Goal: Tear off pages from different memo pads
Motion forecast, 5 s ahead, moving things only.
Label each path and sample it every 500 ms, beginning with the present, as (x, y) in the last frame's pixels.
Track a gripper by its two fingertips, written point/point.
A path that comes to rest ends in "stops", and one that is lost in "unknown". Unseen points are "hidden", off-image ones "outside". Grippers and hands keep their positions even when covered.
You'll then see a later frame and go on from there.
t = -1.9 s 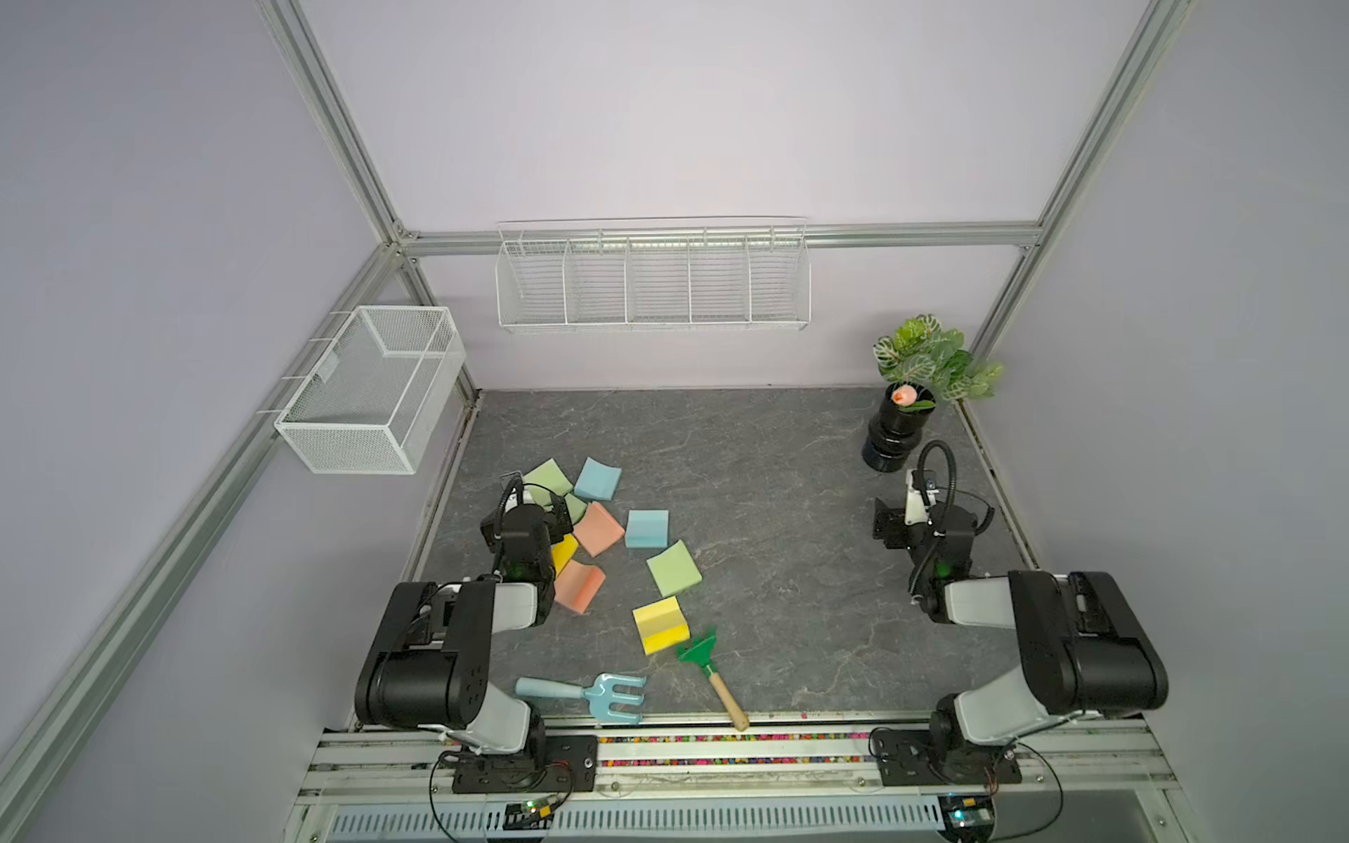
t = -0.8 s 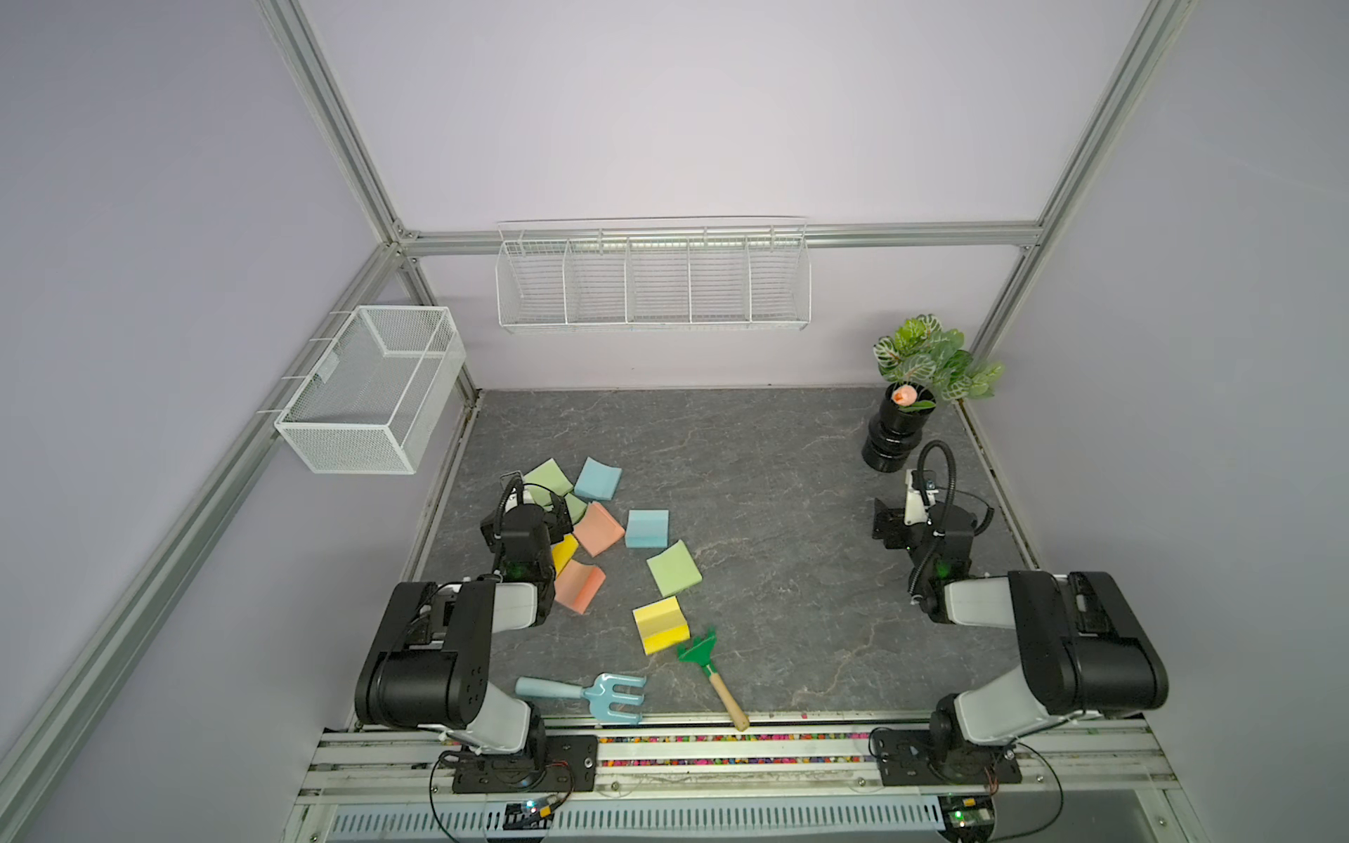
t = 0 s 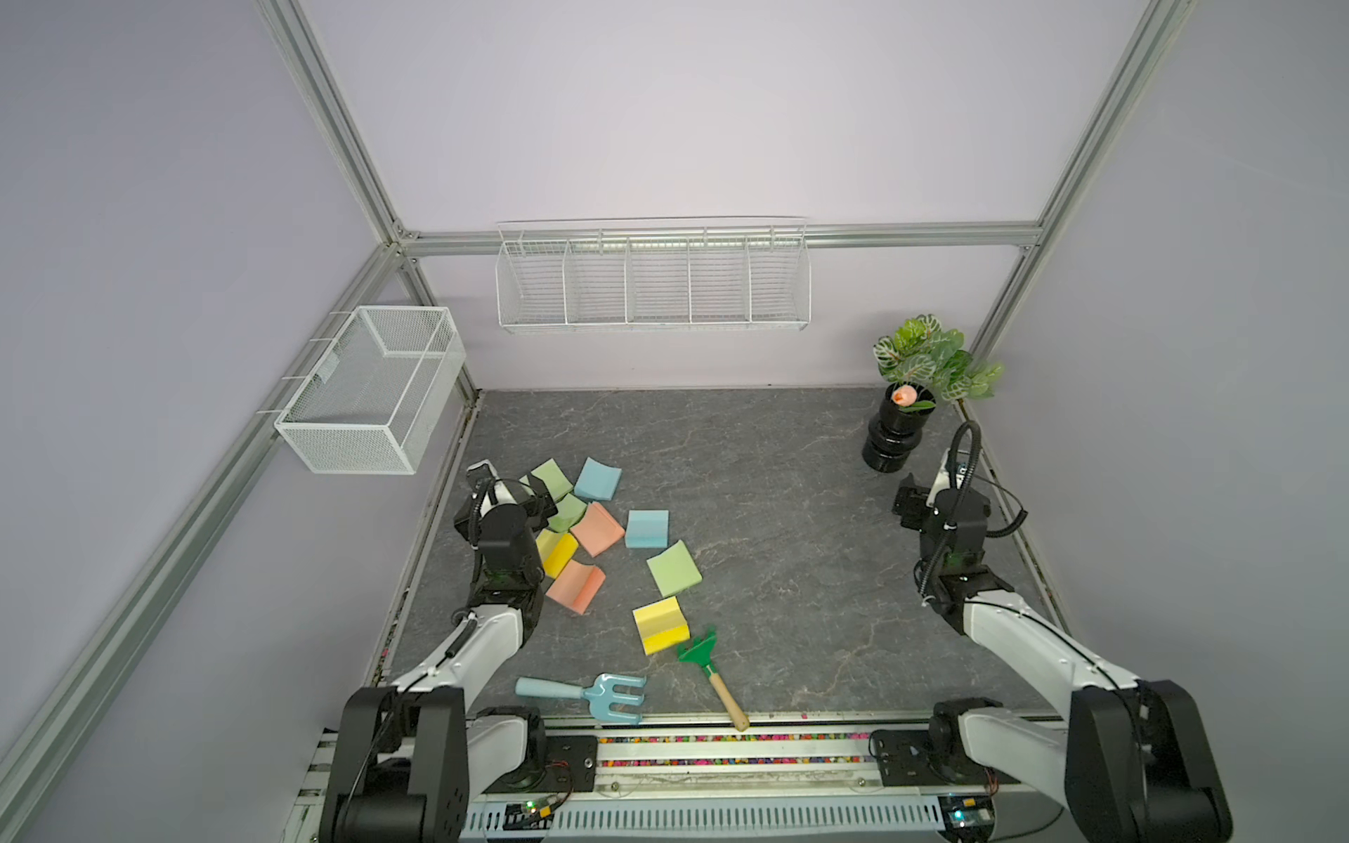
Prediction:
green memo pad: (674, 569) (674, 569) (674, 569) (674, 569) (674, 569) (674, 569) (675, 569) (688, 571) (696, 577) stops
green memo page: (674, 569) (674, 569) (674, 569) (674, 569) (674, 569) (674, 569) (675, 569) (688, 571) (696, 577) stops
robot's left gripper: (472, 498)/(527, 474) (482, 506)/(529, 472) (535, 502)/(576, 474) (584, 509)/(622, 490) (628, 530)/(659, 518) (639, 569)/(668, 556) (648, 575)/(671, 564) (670, 563)/(692, 556) (710, 548)/(732, 543) (668, 514)/(699, 514) (614, 519)/(647, 515)
robot's right gripper: (913, 474)/(965, 487) (898, 477)/(947, 491) (853, 478)/(898, 485) (829, 487)/(874, 490) (811, 502)/(854, 501) (791, 510)/(833, 506) (787, 513)/(829, 508) (782, 512)/(825, 506) (777, 511)/(822, 503) (771, 515)/(805, 502) (700, 554)/(728, 528)

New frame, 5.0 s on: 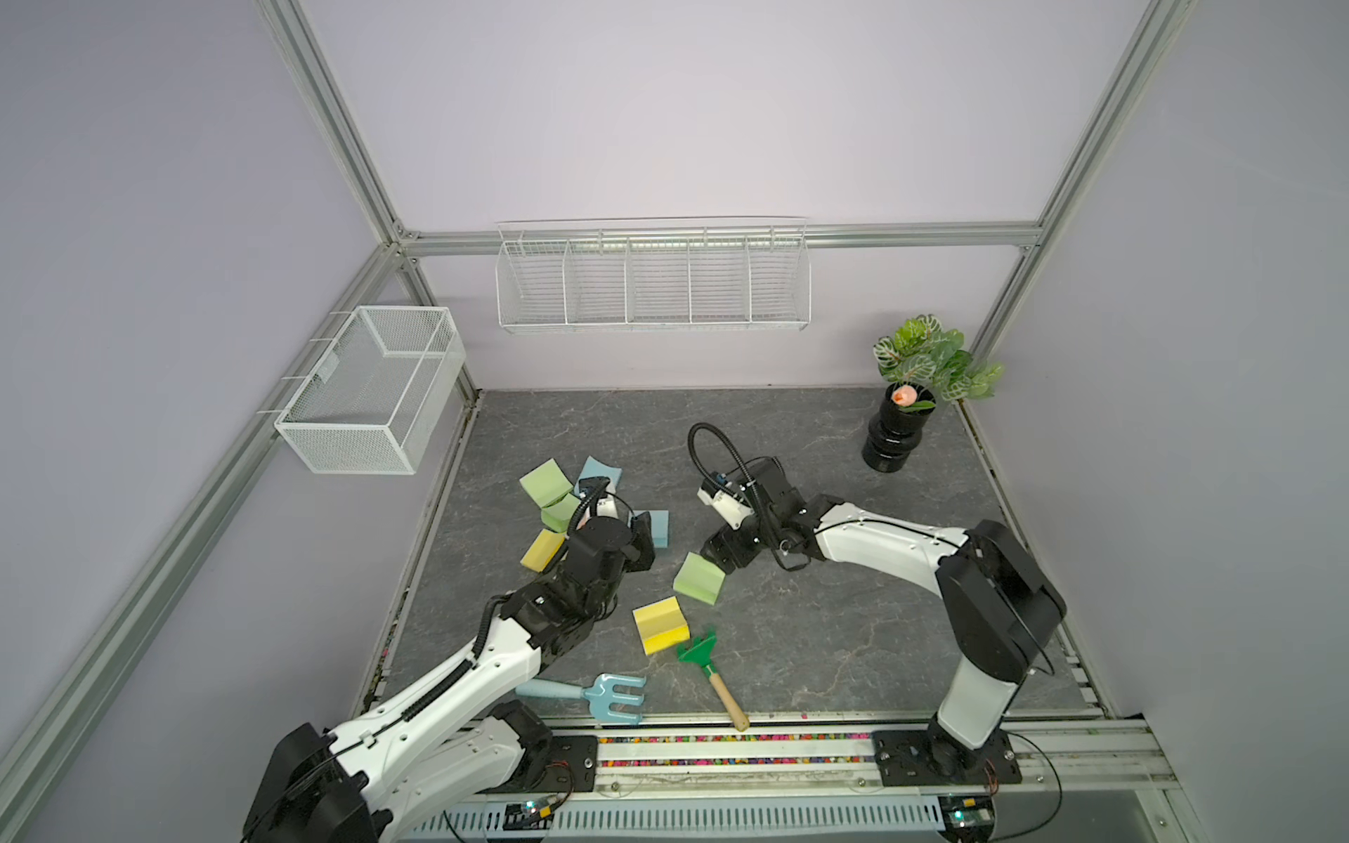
robot's left gripper: (614, 519)/(647, 515) (577, 524)/(611, 515) (598, 531)/(631, 524) (659, 563)/(686, 561) (675, 589)/(701, 587) (674, 591)/(703, 590) (675, 583)/(705, 582) stops
robot's right gripper: (700, 554)/(728, 528) (682, 595)/(710, 558) (730, 573)/(761, 542) (739, 555)/(773, 528) (743, 564)/(778, 539) (740, 565)/(774, 540) (739, 566)/(775, 540) (732, 565)/(767, 542) stops

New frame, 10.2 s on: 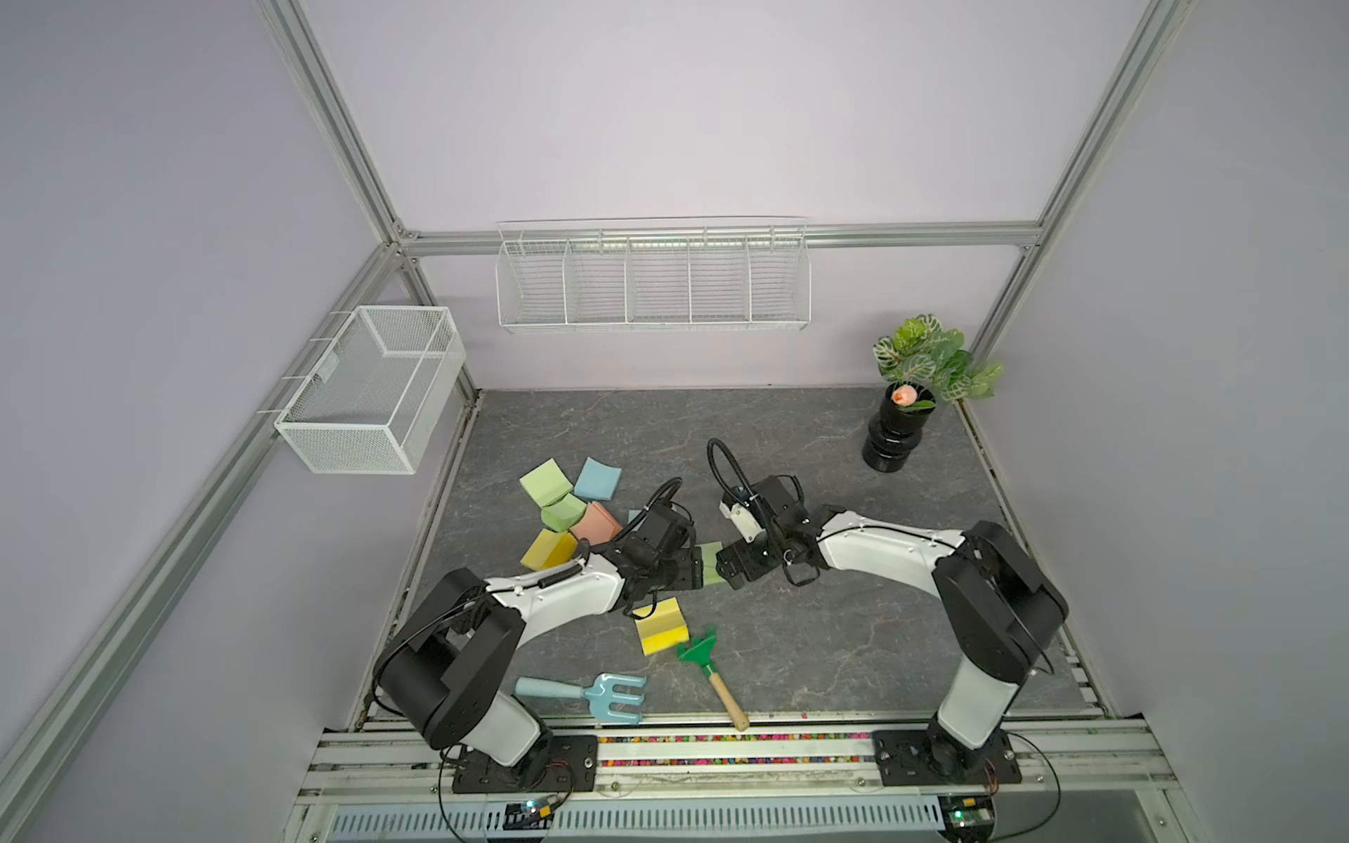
green memo pad: (706, 565) (705, 565) (701, 561) (698, 556) (698, 556) (698, 551) (700, 539) (708, 549) (708, 563) (704, 562) (672, 551)
green memo page: (706, 565) (705, 565) (701, 561) (698, 556) (698, 556) (698, 551) (700, 537) (708, 543) (708, 556) (707, 550) (717, 484)
robot's left gripper: (663, 568)/(702, 567) (663, 567)/(702, 565) (636, 555)/(678, 550) (622, 556)/(665, 549) (615, 557)/(659, 549) (614, 556)/(658, 548) (628, 553)/(671, 551) (658, 548)/(698, 564) (676, 560)/(705, 572) (687, 559)/(693, 562) (666, 545)/(671, 545)
robot's right gripper: (717, 569)/(756, 546) (712, 557)/(751, 534) (705, 565)/(739, 533) (706, 557)/(735, 522) (704, 550)/(724, 522) (694, 541)/(699, 532) (705, 533)/(706, 532) (714, 531)/(714, 530) (716, 546)/(716, 544) (717, 548)/(717, 547) (733, 498)/(734, 497)

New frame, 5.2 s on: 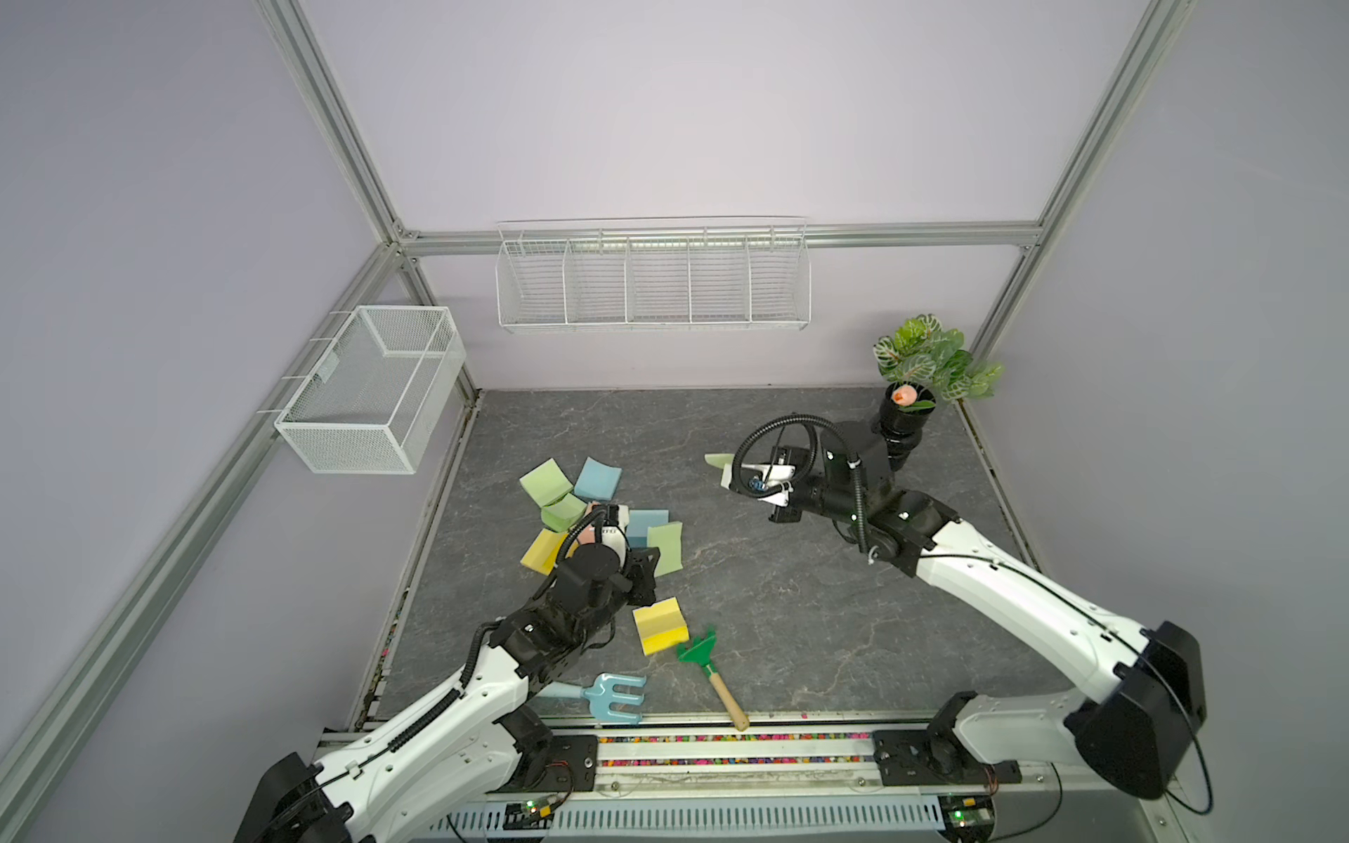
green memo pad: (662, 548) (654, 547) (651, 547) (704, 505) (736, 473) (757, 448) stops
green memo page: (721, 462) (770, 444) (807, 432) stops
blue memo pad: (647, 529) (647, 529) (647, 529) hidden hidden (647, 529) (647, 529) (647, 529) (647, 529) (647, 529) (674, 534)
robot's left gripper: (651, 552)/(656, 552) (637, 550)/(643, 550) (639, 551)/(646, 550) (682, 524)/(688, 523) (748, 440)/(752, 439) (764, 430)/(767, 429) (750, 440)/(764, 434) (709, 447)/(736, 438) (633, 490)/(665, 480) (628, 522)/(659, 512) (650, 527)/(674, 520)
robot's right gripper: (739, 467)/(739, 466) (793, 447)/(793, 442) (803, 450)/(806, 439) (828, 420)/(871, 394) (867, 492)/(913, 494) (854, 498)/(896, 504) (849, 500)/(891, 504) (834, 504)/(877, 505) (782, 526)/(823, 517) (760, 550)/(799, 536) (767, 550)/(807, 536)

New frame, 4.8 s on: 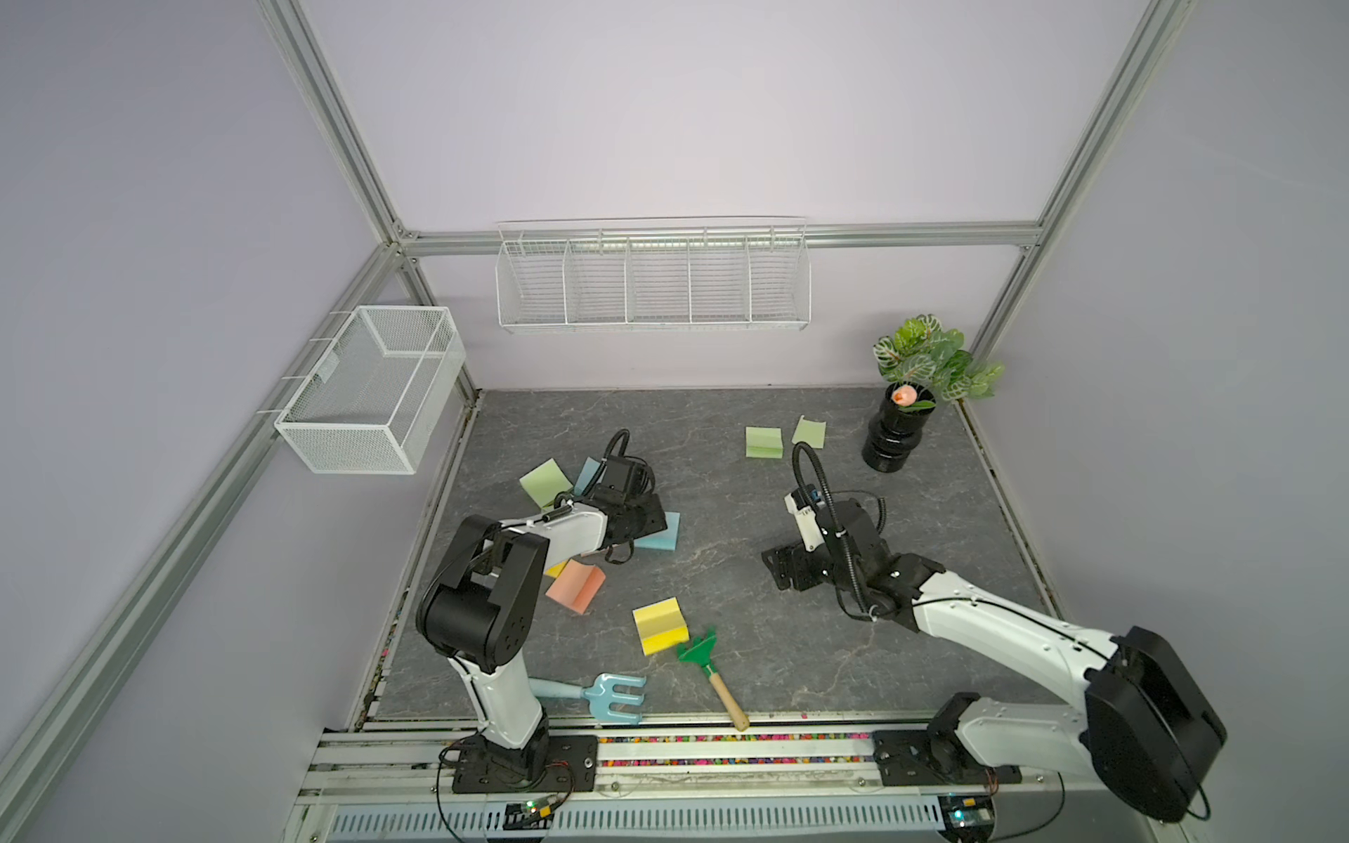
blue memo pad: (658, 531) (706, 540) stops
robot's left gripper: (639, 525)/(665, 517) (684, 546)/(709, 540) (688, 549)/(723, 546) (688, 558)/(723, 558) (694, 553)/(727, 553) (691, 551)/(724, 550) (682, 551)/(716, 550) (678, 550)/(712, 549) (671, 550)/(706, 549) (671, 540)/(707, 538) (666, 539)/(702, 537)
robot's right gripper: (764, 554)/(803, 540) (775, 550)/(816, 536) (772, 547)/(813, 533) (766, 542)/(806, 530) (764, 544)/(803, 532) (763, 547)/(802, 535) (755, 545)/(793, 532) (738, 529)/(775, 513) (735, 537)/(771, 516) (723, 528)/(758, 507) (709, 532)/(737, 505)

